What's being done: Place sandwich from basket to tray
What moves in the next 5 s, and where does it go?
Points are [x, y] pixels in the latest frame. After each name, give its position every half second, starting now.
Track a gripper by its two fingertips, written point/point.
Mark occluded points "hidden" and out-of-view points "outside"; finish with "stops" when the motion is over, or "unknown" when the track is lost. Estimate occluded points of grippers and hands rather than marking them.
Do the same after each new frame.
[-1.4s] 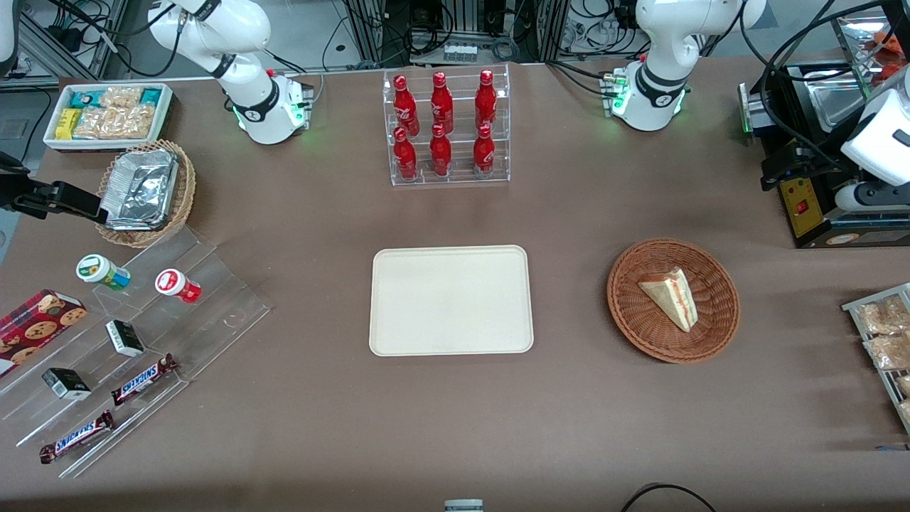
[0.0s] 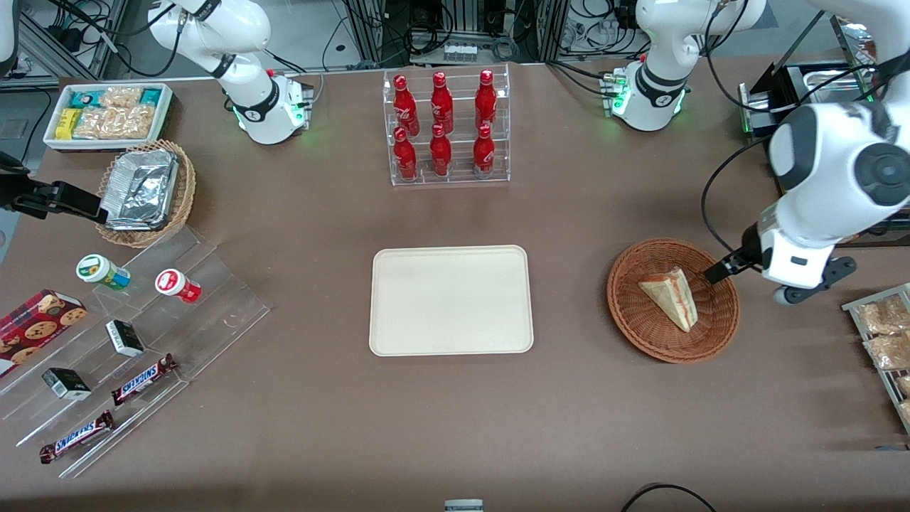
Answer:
triangular sandwich: [671, 297] [671, 297] [671, 297] [671, 297] [671, 297] [676, 296] [629, 281] [539, 282] [456, 292] [452, 294] [448, 296]
right gripper: [708, 273]/[715, 282] [680, 276]/[694, 283] [669, 283]/[689, 287] [661, 291]/[686, 291] [662, 293]/[685, 292] [667, 289]/[690, 289] [617, 268]/[641, 276] [527, 269]/[552, 271] [446, 286]/[468, 286] [441, 290]/[463, 290] [435, 293]/[459, 293]

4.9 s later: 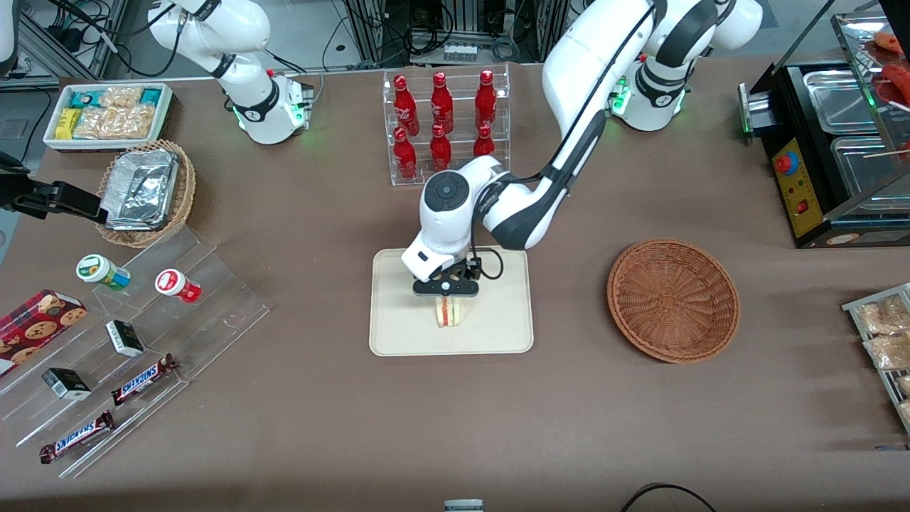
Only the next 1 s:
right gripper: [437, 294]/[458, 294] [501, 263]/[526, 267] [627, 208]/[638, 221]

